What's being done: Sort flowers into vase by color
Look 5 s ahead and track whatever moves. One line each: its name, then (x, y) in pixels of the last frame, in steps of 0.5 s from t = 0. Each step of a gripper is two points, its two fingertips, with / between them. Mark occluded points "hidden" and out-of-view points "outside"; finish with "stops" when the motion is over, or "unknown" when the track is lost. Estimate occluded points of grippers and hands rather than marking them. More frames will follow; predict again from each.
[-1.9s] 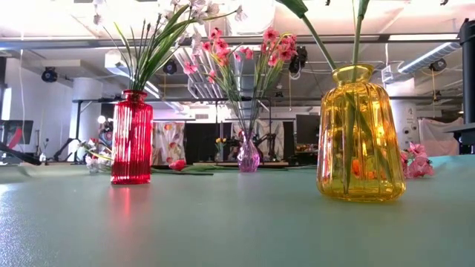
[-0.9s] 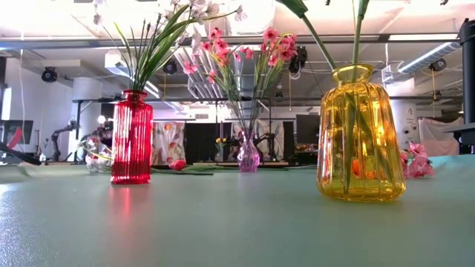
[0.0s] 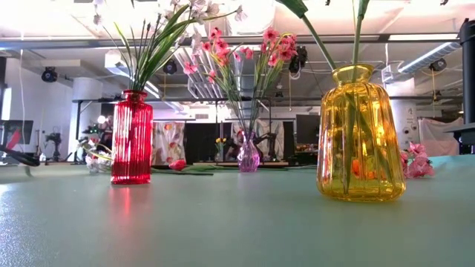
white flower bunch: (133, 3) (119, 7) (125, 19) (125, 28) (126, 36) (131, 40) (135, 42) (139, 44) (142, 46) (147, 48) (151, 46)
robot's left gripper: outside outside (134, 6)/(134, 6) (142, 2)/(142, 2) (137, 16)/(137, 16) (143, 26)/(143, 26) (147, 37)/(147, 37) (151, 48)/(151, 48) (152, 57)/(152, 57) (151, 73)/(151, 73) (155, 62)/(156, 58)

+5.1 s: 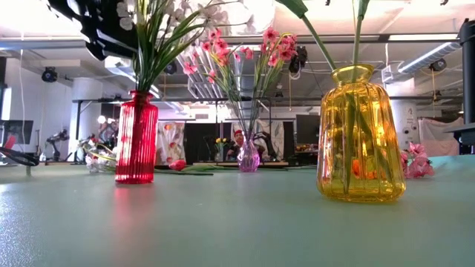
robot's left gripper: (155, 60)/(157, 55) (151, 49)/(153, 43) (151, 48)/(152, 47) (148, 64)/(148, 64) (149, 69)/(150, 68) (147, 59)/(149, 53) (135, 36)/(137, 27) (125, 3)/outside outside outside (124, 1)/outside
robot's right gripper: outside outside outside outside outside outside outside outside/(290, 4) (315, 42)/(326, 45) (322, 92)/(333, 93) (332, 157)/(344, 156)

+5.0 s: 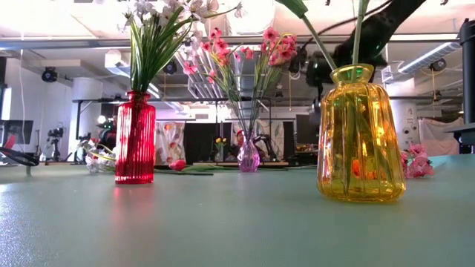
pink flower bunch: (381, 164) (381, 163) (398, 136) (397, 102) (369, 56) (349, 27) (343, 21) (337, 15) hidden hidden hidden
robot's left gripper: (124, 1)/outside outside outside outside outside outside outside outside (225, 0)/(225, 0) outside outside
robot's right gripper: (332, 157)/(344, 156) (334, 175)/(338, 174) (351, 154)/(351, 154) (349, 109)/(349, 109) (323, 44)/(323, 44) (297, 20)/(297, 20) (284, 11)/(284, 11) (279, 12)/(279, 12) outside outside outside

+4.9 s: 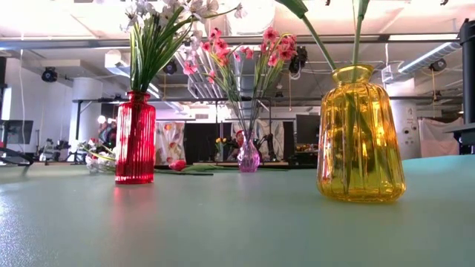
robot's left gripper: outside outside outside outside outside outside outside outside outside (146, 1)/outside (145, 3)/outside
robot's right gripper: outside outside outside outside outside outside outside outside (236, 15)/(236, 15) (244, 40)/(244, 40) (240, 56)/(240, 56)

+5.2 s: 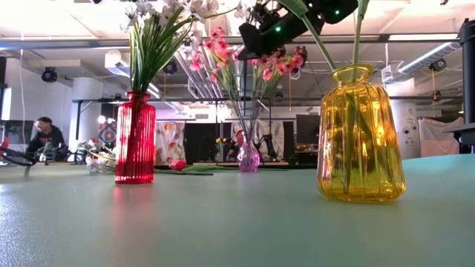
pink flower bunch: (251, 42) (251, 45) (251, 47) (251, 49) (251, 50) (251, 51) (251, 51) (251, 52) stops
robot's right gripper: (238, 59)/(238, 59) (237, 69)/(238, 69) (241, 74)/(242, 74) (242, 74)/(242, 74) (242, 75)/(242, 75) (242, 75)/(242, 75) (242, 76)/(242, 76) stops

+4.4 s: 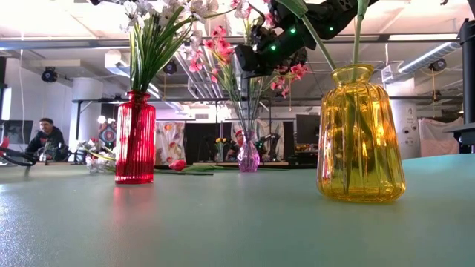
pink flower bunch: (251, 53) (251, 55) (250, 57) (256, 58) (256, 53) (253, 58) (250, 65) (246, 72) stops
robot's right gripper: (242, 77)/(242, 77) (240, 77)/(245, 78) (240, 78)/(245, 78) (241, 78)/(251, 79) (242, 69)/(254, 72) (244, 66)/(249, 67) (243, 71)/(244, 71) (241, 89)/(242, 89) (243, 91)/(246, 91) (240, 84)/(250, 85) (242, 72)/(249, 73)

